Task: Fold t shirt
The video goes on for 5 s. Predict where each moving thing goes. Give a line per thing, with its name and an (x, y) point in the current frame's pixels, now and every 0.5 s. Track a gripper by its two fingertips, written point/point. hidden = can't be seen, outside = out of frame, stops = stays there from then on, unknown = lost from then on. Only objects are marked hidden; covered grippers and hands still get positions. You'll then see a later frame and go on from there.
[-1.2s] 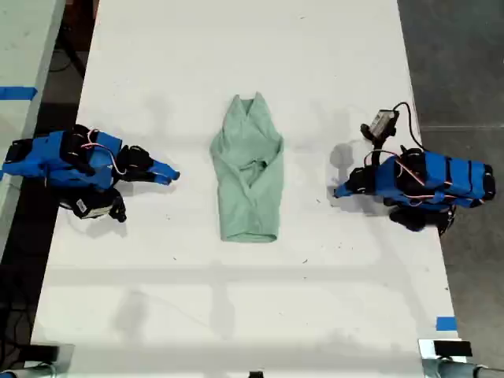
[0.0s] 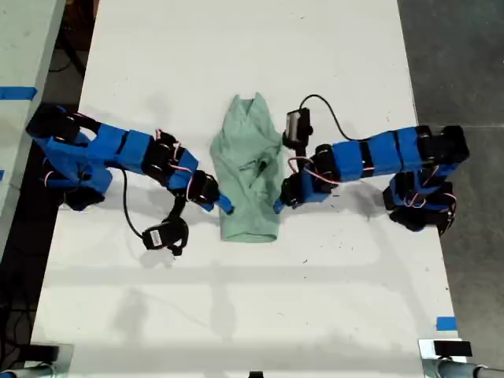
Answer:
light green t-shirt: (248, 172) (248, 172) (248, 172) (242, 182) (240, 166) (240, 151) (240, 147) (240, 144) stops
robot's left gripper: (218, 210)/(228, 212) (222, 220)/(233, 223) (228, 225)/(229, 225) (223, 233)/(223, 233) (217, 196)/(217, 196) (214, 118)/(215, 118) (203, 117)/(222, 112) (165, 106)/(166, 104) (168, 200)/(168, 200) (167, 202)/(167, 202) (168, 197)/(171, 196)
robot's right gripper: (285, 206)/(297, 205) (278, 218)/(292, 216) (279, 224)/(293, 221) (270, 234)/(271, 234) (253, 194)/(254, 194) (259, 114)/(260, 114) (285, 119)/(306, 124) (327, 124)/(329, 125) (340, 204)/(340, 204) (340, 209)/(341, 209) (340, 209)/(341, 209)

